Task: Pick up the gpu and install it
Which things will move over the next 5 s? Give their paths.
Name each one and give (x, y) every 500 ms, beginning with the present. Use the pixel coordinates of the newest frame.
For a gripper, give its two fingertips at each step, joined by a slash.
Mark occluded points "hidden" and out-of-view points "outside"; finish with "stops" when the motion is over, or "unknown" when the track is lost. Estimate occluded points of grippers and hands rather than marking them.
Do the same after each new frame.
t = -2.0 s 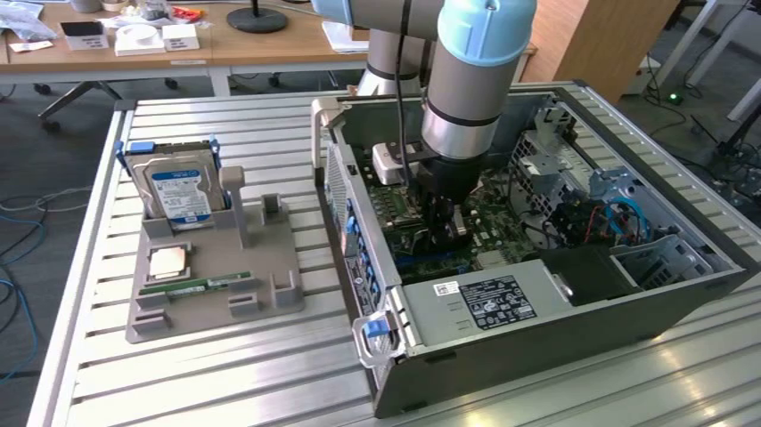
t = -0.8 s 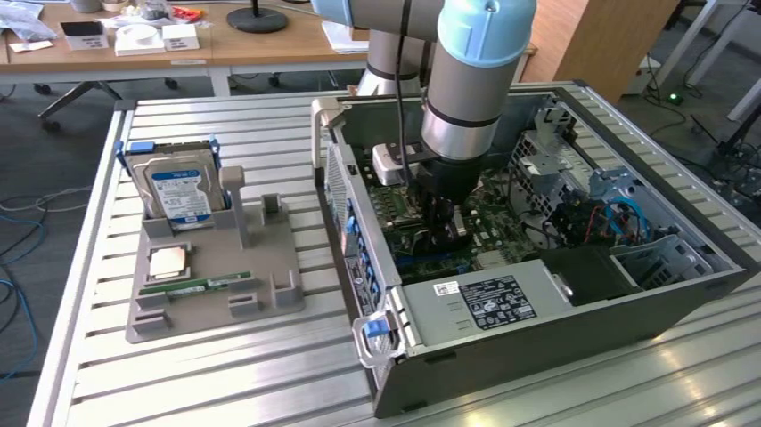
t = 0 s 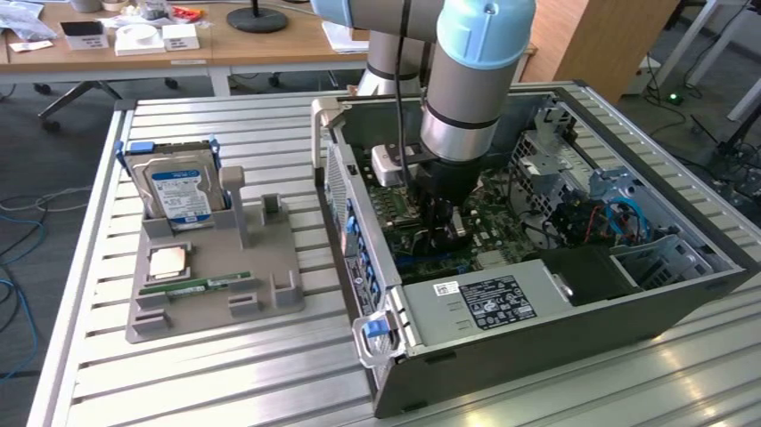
gripper: (425, 232)/(430, 244) (423, 226)/(433, 249) (421, 221)/(436, 253) (422, 217)/(437, 250) (425, 207)/(440, 240) (428, 196)/(444, 229) (433, 180)/(450, 213) (437, 163)/(456, 197) stops

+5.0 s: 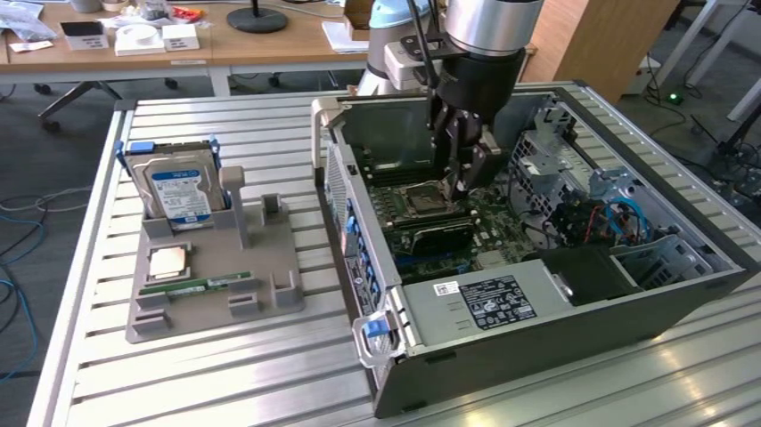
gripper: (437, 163)/(455, 196) (440, 170)/(452, 192) (442, 175)/(449, 188) (445, 181)/(446, 182) (445, 181)/(446, 182) (446, 181)/(446, 182) (446, 181)/(446, 182) (444, 179)/(445, 180) (443, 182)/(443, 182) (441, 187)/(441, 188) (440, 192)/(440, 193)

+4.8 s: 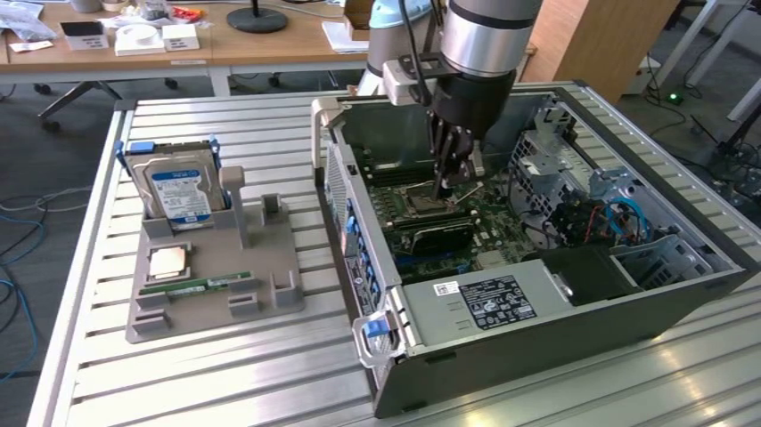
gripper: (440, 190)/(440, 191) (439, 195)/(439, 196) (437, 200)/(438, 200) (439, 201)/(439, 201) (439, 204)/(439, 204) (438, 207)/(438, 208) stops

